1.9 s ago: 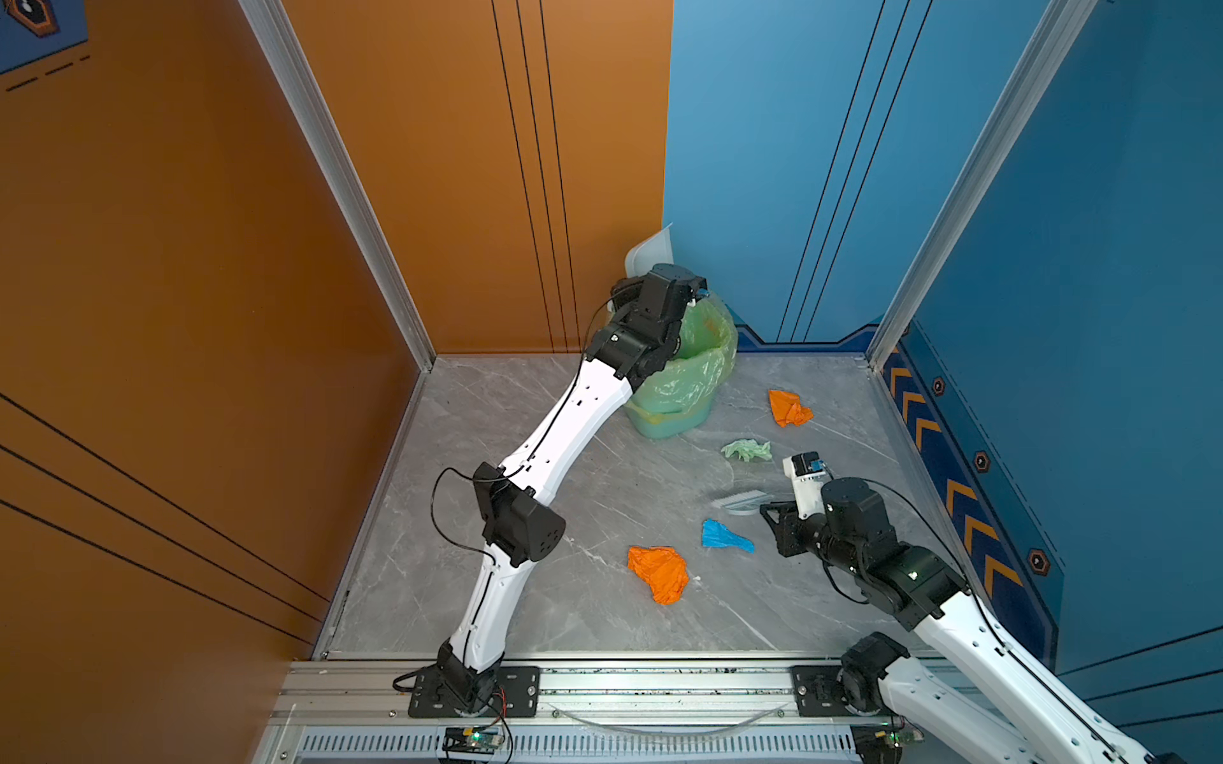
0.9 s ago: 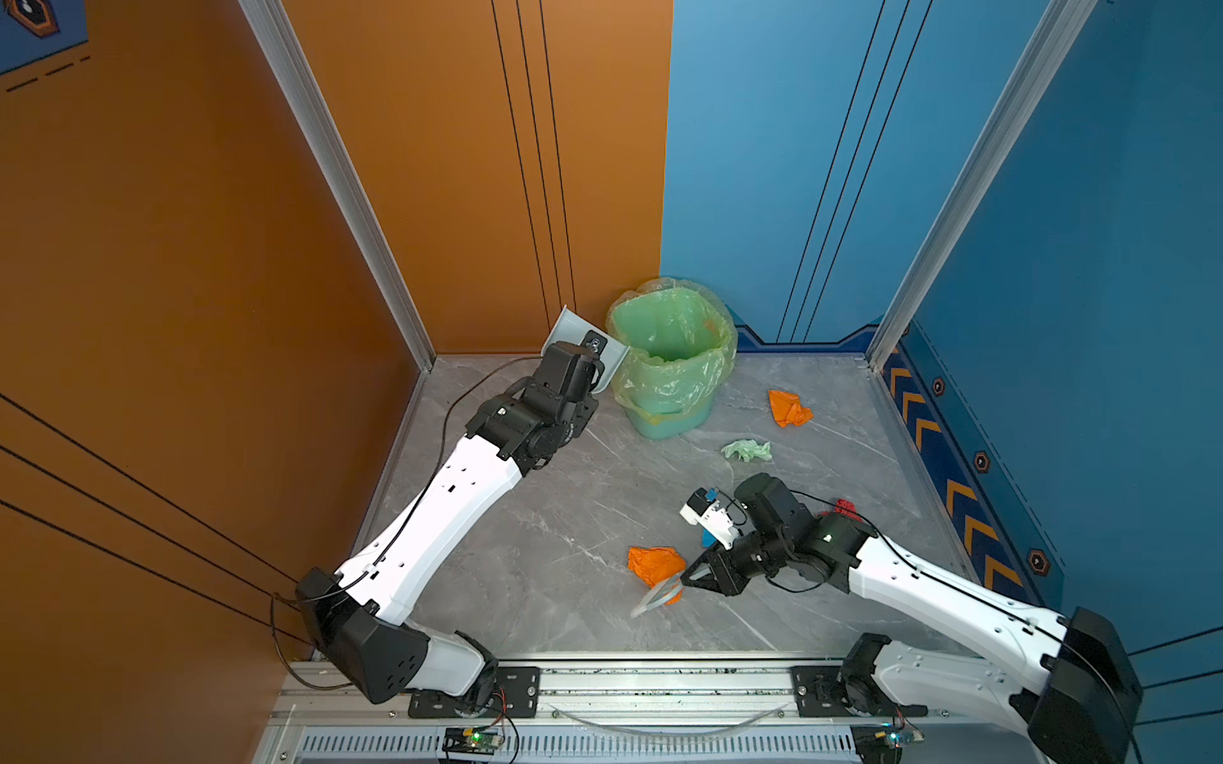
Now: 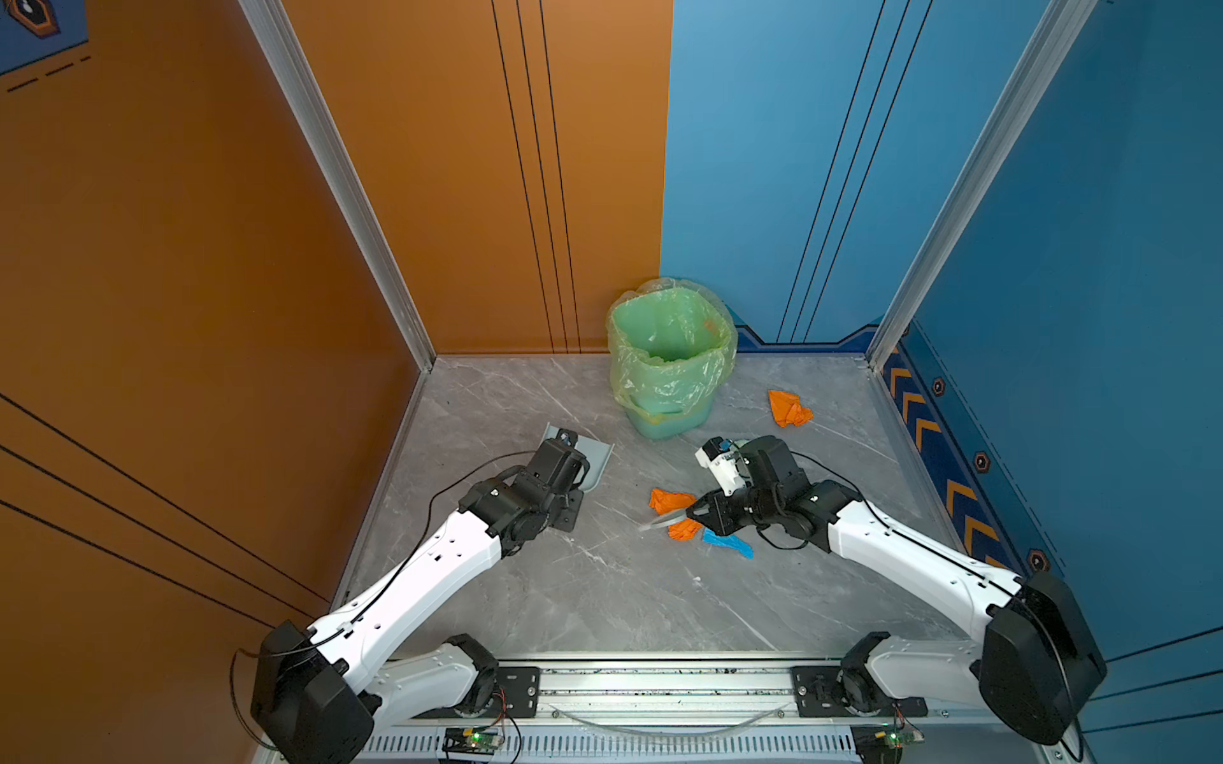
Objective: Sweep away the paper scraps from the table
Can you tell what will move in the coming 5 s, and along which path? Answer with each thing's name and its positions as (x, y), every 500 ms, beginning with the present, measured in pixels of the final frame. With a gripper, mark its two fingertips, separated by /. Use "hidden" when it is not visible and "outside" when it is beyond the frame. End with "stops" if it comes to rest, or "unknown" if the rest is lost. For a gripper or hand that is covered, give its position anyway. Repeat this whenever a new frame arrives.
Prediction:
grey-blue dustpan: (577, 460) (600, 491) (610, 517) (619, 542) (636, 556) (640, 560) (640, 560) (640, 560) (642, 554) (644, 546) (635, 493)
small grey hand brush: (671, 518) (699, 481) (718, 480) (736, 479) (725, 487) (706, 496) (686, 513) (678, 528) (702, 519) (735, 503) (762, 497)
large orange paper scrap: (676, 512) (676, 512) (676, 512) (676, 512) (676, 512) (673, 515) (659, 534) (656, 560) (659, 555) (664, 541) (656, 489)
robot's left gripper: (554, 494)/(564, 497) (574, 522)/(585, 525) (593, 552)/(602, 556) (589, 569)/(598, 574) (602, 583)/(611, 589) (608, 584)/(617, 590) (608, 584)/(617, 590) (609, 585)/(618, 591) (613, 583)/(621, 589) (619, 573)/(628, 579) (614, 522)/(624, 527)
robot's right gripper: (689, 512)/(694, 510) (714, 484)/(721, 481) (746, 480)/(755, 479) (746, 484)/(754, 483) (738, 489)/(746, 488) (714, 493)/(722, 491) (693, 516)/(700, 511) (681, 538)/(687, 532) (710, 513)/(717, 508) (742, 513)/(750, 509) (776, 503)/(784, 502)

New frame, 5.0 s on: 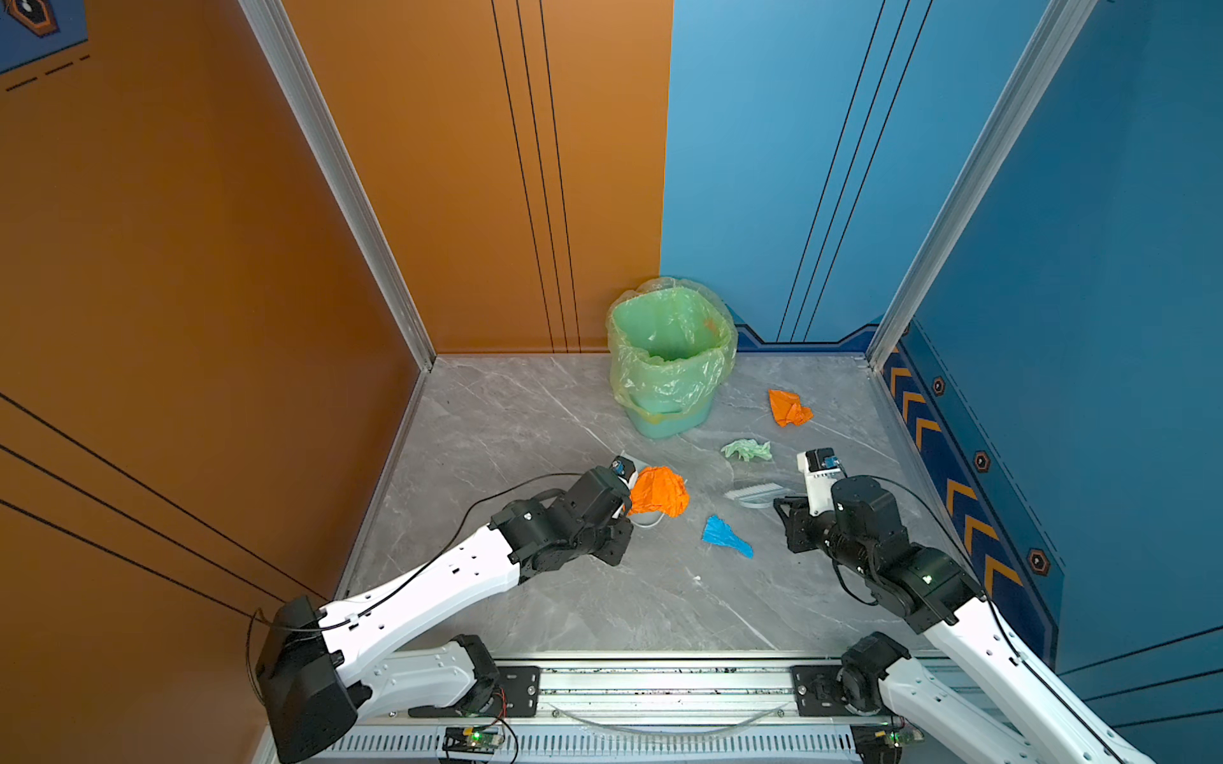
grey-blue dustpan: (636, 497) (611, 439) (591, 378) (586, 313) (596, 281) (636, 289) (631, 279) (637, 281) stops
small grey hand brush: (762, 497) (761, 501) (760, 504) (760, 505) (761, 508) (759, 510) (757, 513) stops
large orange paper scrap: (657, 493) (631, 434) (610, 373) (605, 309) (612, 275) (663, 308) hidden hidden hidden hidden hidden
robot's left gripper: (616, 525)/(625, 530) (591, 467)/(602, 471) (574, 413)/(585, 417) (567, 342)/(578, 344) (582, 310)/(592, 312) (621, 319)/(629, 326) (605, 306)/(611, 315) (615, 299)/(618, 309) (616, 299)/(619, 309) (617, 302)/(622, 312) (608, 314)/(617, 322)

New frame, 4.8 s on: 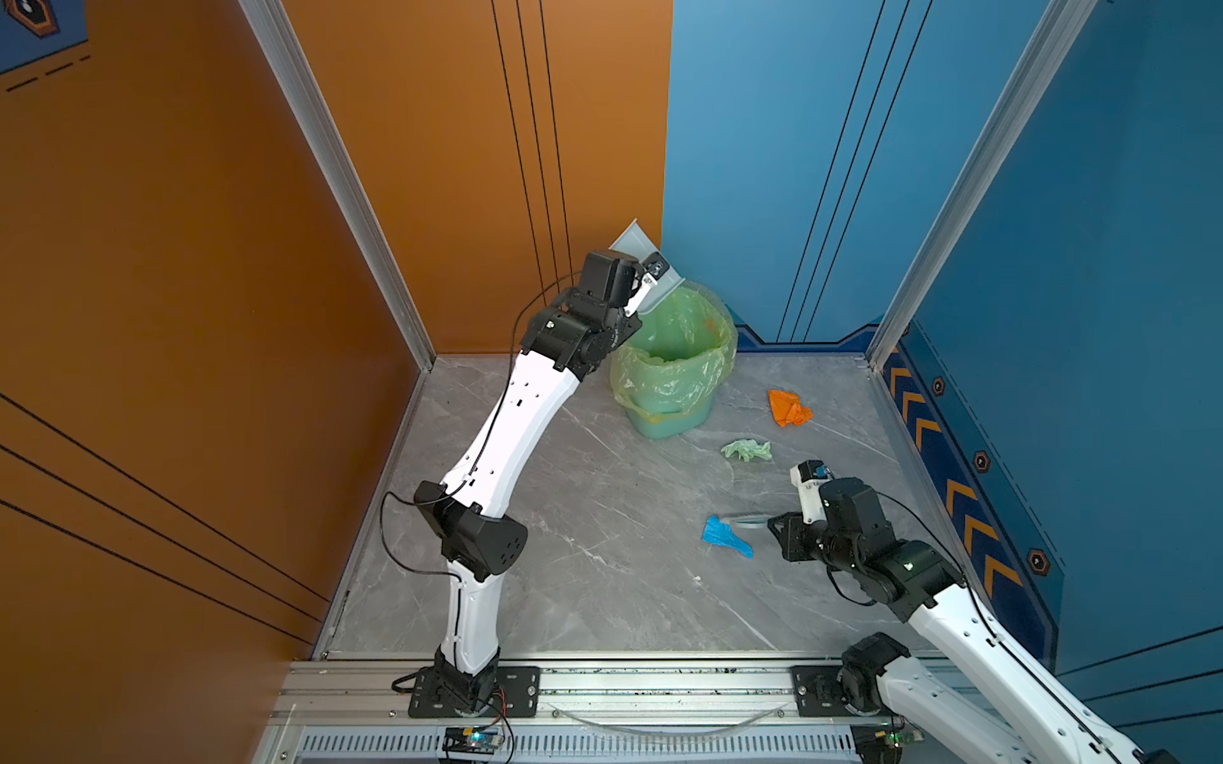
grey-blue dustpan: (642, 269) (652, 332) (651, 406) (632, 456) (633, 480) (654, 498) (682, 521) (699, 529) (705, 546) stops
small grey hand brush: (755, 518) (750, 527) (739, 535) (727, 539) (727, 510) (739, 472) (759, 455) (755, 500) (747, 495) (752, 483) (755, 484)
blue paper scrap: (724, 537) (724, 537) (724, 537) (721, 534) (726, 512) (734, 491) stops
robot's left gripper: (607, 296)/(615, 305) (620, 363)/(629, 369) (621, 441)/(630, 447) (599, 488)/(608, 492) (600, 510)/(609, 514) (627, 528)/(636, 532) (650, 546)/(658, 552) (666, 550)/(674, 556) (673, 562)/(681, 569) stops
robot's right gripper: (770, 524)/(778, 524) (766, 530)/(774, 530) (756, 533)/(764, 532) (735, 537)/(743, 536) (735, 509)/(743, 508) (741, 463)/(749, 462) (766, 456)/(774, 456) (759, 499)/(767, 499) (756, 491)/(765, 491) (760, 480)/(768, 480) (769, 481)/(777, 481)

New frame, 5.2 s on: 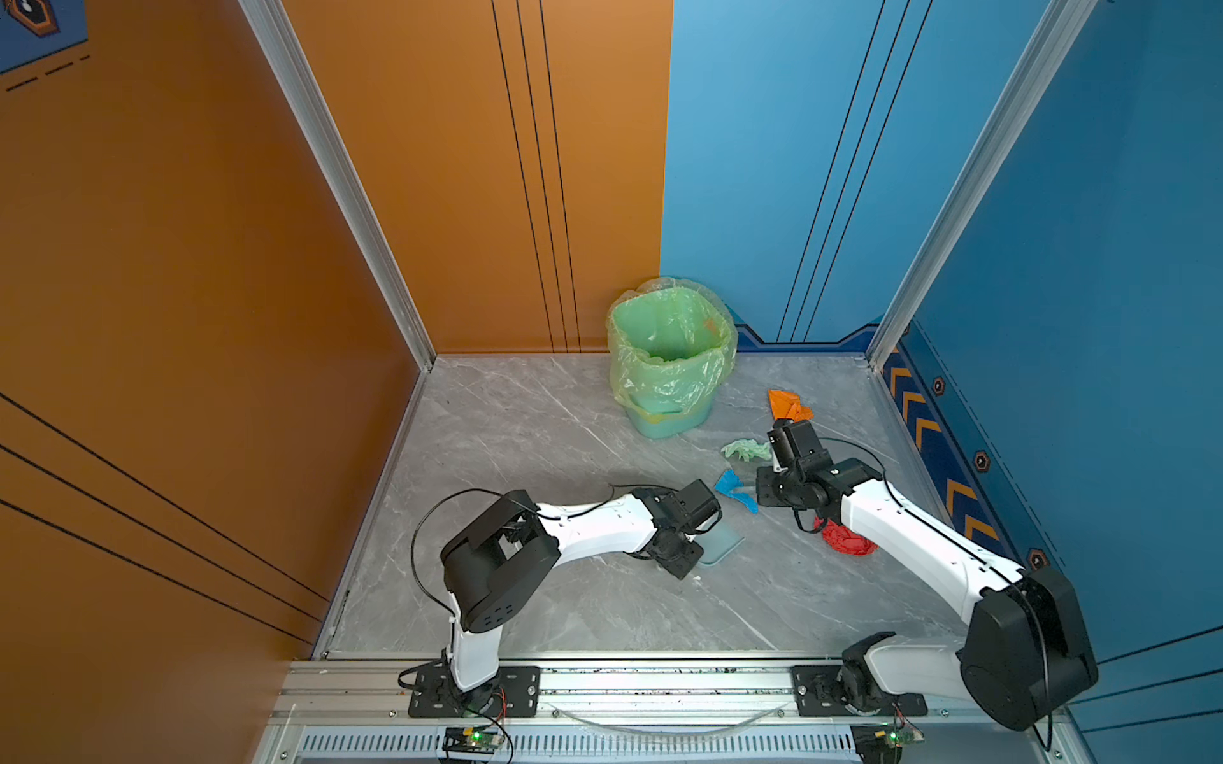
small grey hand brush: (755, 487) (753, 497) (751, 506) (747, 509) (740, 517) (745, 513) (762, 497) (787, 461) (771, 424) (747, 435) (746, 457)
blue paper scrap: (736, 491) (726, 508) (717, 526) (715, 529) (713, 531) stops
robot's right gripper: (765, 486)/(773, 486) (747, 507)/(755, 506) (751, 512)/(759, 511) (762, 502)/(770, 501) (750, 518)/(758, 517) (749, 515)/(757, 513) (770, 504)/(779, 504) (802, 459)/(811, 460) (784, 415)/(792, 417) (751, 431)/(758, 431) (745, 463)/(752, 464)

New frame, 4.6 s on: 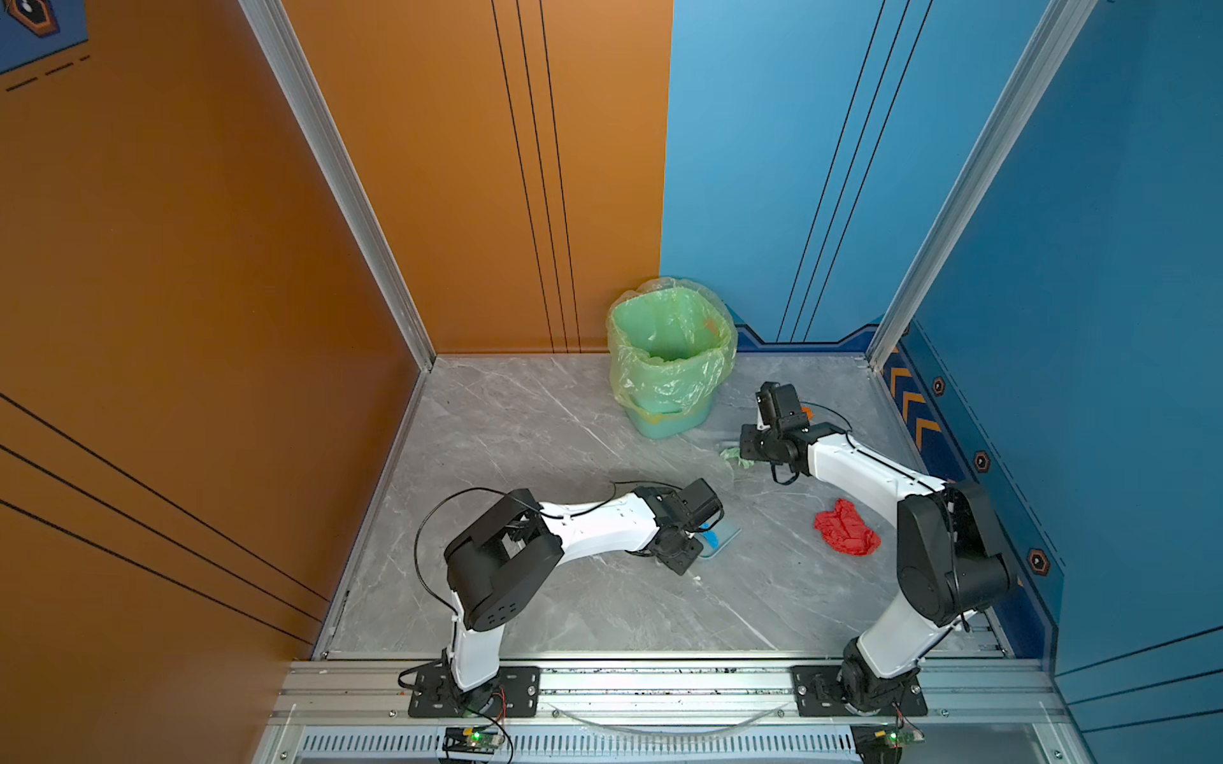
small grey hand brush: (740, 443) (748, 462) (774, 467) (772, 491) (766, 508) (777, 507) (775, 501) (771, 499) (770, 499) (770, 498) (793, 498)
light green paper scrap: (745, 455) (745, 482) (747, 496) (739, 501) (728, 510) (726, 515) stops
robot's right gripper: (748, 442)/(756, 442) (747, 469)/(755, 470) (791, 464)/(800, 466) (789, 497)/(798, 499) (774, 512)/(783, 513) (783, 511)/(791, 512) (787, 501)/(796, 503) (769, 500)/(778, 501) (762, 513)/(770, 513) (781, 504)/(790, 505) (806, 503)/(815, 506)

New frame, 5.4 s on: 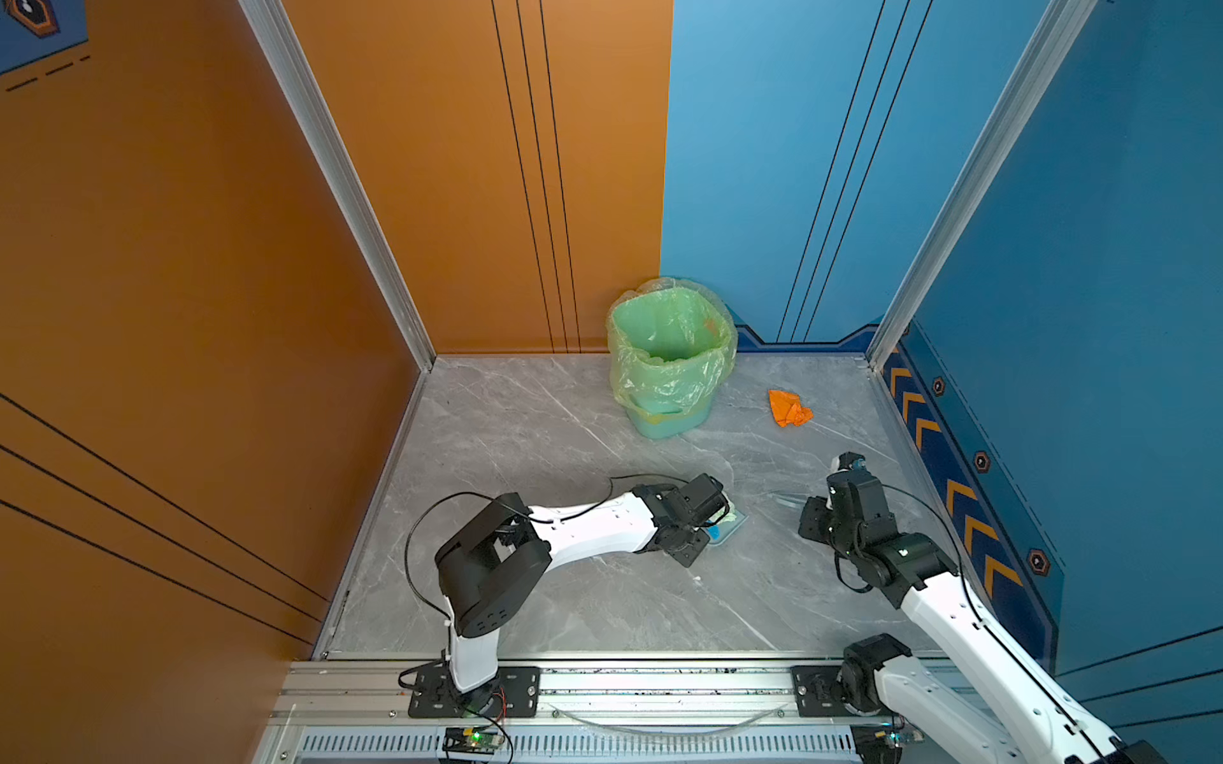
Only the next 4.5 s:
grey-blue dustpan: (713, 521) (711, 495) (705, 481) (699, 464) (693, 435) (678, 397) (665, 356) (659, 315) (652, 315) (646, 315)
blue paper scrap: (709, 531) (707, 510) (698, 499) (690, 485) hidden hidden hidden hidden hidden hidden
light green paper scrap: (717, 512) (711, 478) (701, 469) (696, 455) (688, 434) (672, 396) (661, 355) (659, 315) (658, 322) (657, 327)
robot's left gripper: (681, 537)/(689, 543) (673, 517)/(682, 524) (663, 507)/(671, 514) (656, 490)/(666, 497) (651, 467)/(661, 474) (636, 427)/(646, 434) (624, 389)/(634, 394) (628, 348)/(637, 353) (614, 345)/(623, 351) (616, 335)/(623, 344)

